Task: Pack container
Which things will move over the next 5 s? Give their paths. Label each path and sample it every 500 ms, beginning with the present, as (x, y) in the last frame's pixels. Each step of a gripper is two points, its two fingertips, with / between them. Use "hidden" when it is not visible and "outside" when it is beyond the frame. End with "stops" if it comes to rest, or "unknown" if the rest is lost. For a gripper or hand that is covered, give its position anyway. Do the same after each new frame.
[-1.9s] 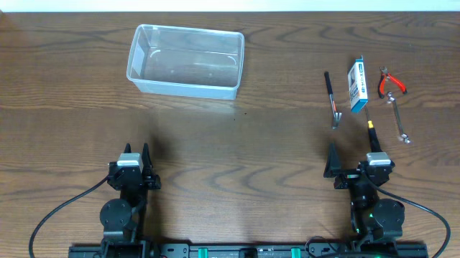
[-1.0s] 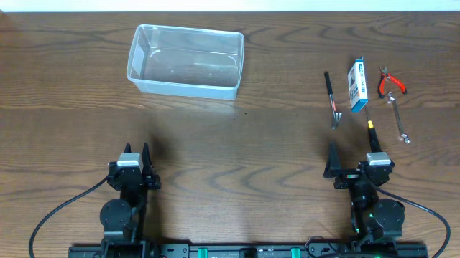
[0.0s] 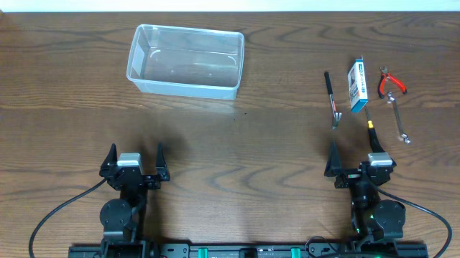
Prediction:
robot's left gripper: (121, 146)/(159, 145) (121, 146)/(159, 145) (121, 146)/(159, 145) (119, 145)/(157, 143) (104, 135)/(143, 131) (69, 62)/(122, 56) (80, 20)/(131, 19) (111, 46)/(134, 46) (131, 62)/(139, 60) (129, 65)/(135, 65) (136, 73)/(137, 73)
robot's right gripper: (333, 142)/(372, 140) (333, 141)/(373, 138) (334, 133)/(375, 130) (333, 127)/(374, 124) (344, 83)/(390, 79) (340, 5)/outside (325, 29)/(366, 24) (323, 30)/(363, 25) (276, 60)/(292, 55) (245, 60)/(261, 52) (236, 56)/(248, 50)

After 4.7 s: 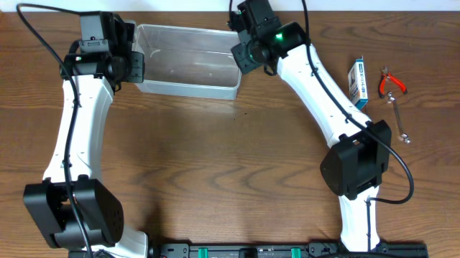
clear plastic container: (186, 61) (186, 61) (186, 61) (186, 61) (186, 61) (186, 61) (186, 61) (186, 65) (187, 73) (187, 80) (188, 82)
robot's left gripper: (128, 65)/(134, 66) (139, 76)/(139, 76) (139, 71)/(140, 71) (139, 68)/(139, 68) (117, 61)/(118, 61) (114, 78)/(114, 78) (113, 75)/(114, 75) (113, 73)/(113, 73) (113, 73)/(113, 73) (112, 72)/(113, 72) (106, 56)/(107, 56)
robot's right gripper: (238, 58)/(253, 51) (238, 61)/(249, 56) (243, 74)/(249, 71) (243, 74)/(249, 71) (243, 75)/(250, 71) (241, 72)/(249, 68) (236, 67)/(243, 64) (238, 67)/(245, 65) (240, 71)/(243, 70) (241, 71)/(242, 71) (244, 67)/(244, 67)

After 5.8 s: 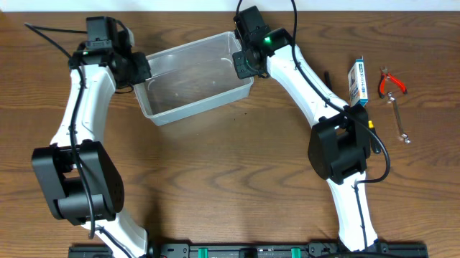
clear plastic container: (193, 77) (194, 79) (194, 79) (194, 79) (195, 80) (197, 79) (200, 71) (211, 59) (223, 62) (236, 66) (247, 68)
robot's left gripper: (143, 73)/(143, 73) (140, 75)/(145, 73) (134, 78)/(144, 75) (138, 86)/(145, 84) (142, 92)/(143, 91) (144, 92)/(144, 92) (148, 86)/(148, 86) (162, 65)/(162, 65) (174, 64)/(174, 64) (188, 64)/(189, 64) (196, 66)/(197, 66)
robot's right gripper: (248, 66)/(248, 66) (247, 68)/(251, 67) (246, 69)/(252, 67) (248, 68)/(251, 67) (249, 68)/(249, 68) (250, 68)/(250, 67) (251, 53)/(251, 53) (269, 54)/(269, 54) (280, 58)/(281, 58) (294, 62)/(294, 62) (301, 65)/(301, 65)

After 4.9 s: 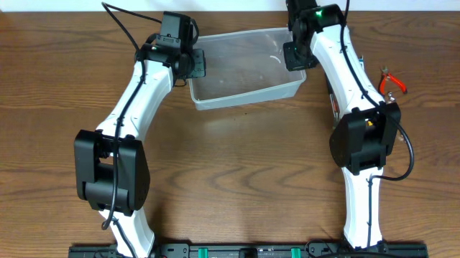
clear plastic container: (246, 68) (249, 69) (257, 77) (265, 86) (267, 88) (267, 88) (267, 88) (266, 88) (263, 89) (259, 89) (255, 89)
robot's left gripper: (195, 65)/(196, 65) (197, 67)/(198, 67) (203, 70)/(204, 69) (202, 70)/(220, 70) (199, 66)/(210, 65) (221, 54)/(222, 54) (231, 75)/(231, 75) (228, 84)/(228, 84) (221, 80)/(222, 80) (214, 81)/(215, 81) (209, 89)/(209, 89)
robot's right gripper: (300, 65)/(301, 65) (301, 67)/(303, 66) (293, 70)/(307, 67) (282, 73)/(301, 70) (283, 66)/(293, 64) (287, 63)/(287, 63) (287, 50)/(287, 50) (293, 30)/(294, 30) (296, 32)/(297, 32) (296, 35)/(298, 34) (296, 37)/(299, 37)

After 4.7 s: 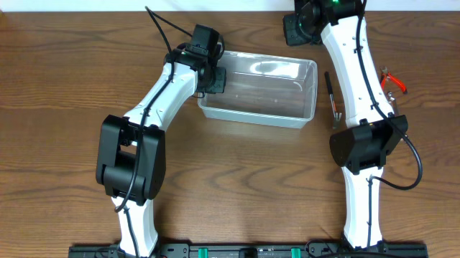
clear plastic container: (257, 89) (253, 89) (249, 90) stops
blue and white box: hidden hidden hidden hidden hidden hidden hidden (358, 85) (358, 85) (356, 76) (350, 52)
robot's left gripper: (213, 84)/(213, 84) (206, 94)/(207, 94) (203, 102)/(204, 102) (202, 108)/(202, 108) (205, 109)/(205, 109) (210, 97)/(217, 95) (159, 43)/(189, 35) (98, 47)/(134, 34) (96, 49)/(132, 36) stops
robot's right gripper: (295, 35)/(299, 35) (295, 38)/(299, 37) (295, 38)/(299, 37) (295, 38)/(300, 37) (296, 39)/(302, 38) (290, 39)/(317, 36) (308, 43)/(339, 40) (376, 55)/(404, 57) (356, 82)/(380, 82) (351, 93)/(367, 93) (357, 92)/(361, 92)

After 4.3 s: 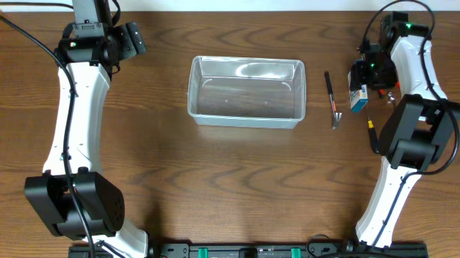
blue and white box: (358, 85) (352, 61) (346, 38) (320, 20) (250, 51) (252, 91) (252, 99) stops
robot's right gripper: (352, 89)/(371, 88) (358, 92)/(360, 92) (359, 81)/(363, 81) (307, 21)/(311, 19) (252, 67)/(255, 64) (256, 100)/(258, 97) (257, 109)/(258, 106) (253, 116)/(260, 99) (254, 100)/(265, 80) (260, 81)/(279, 63) (362, 58)/(400, 51)

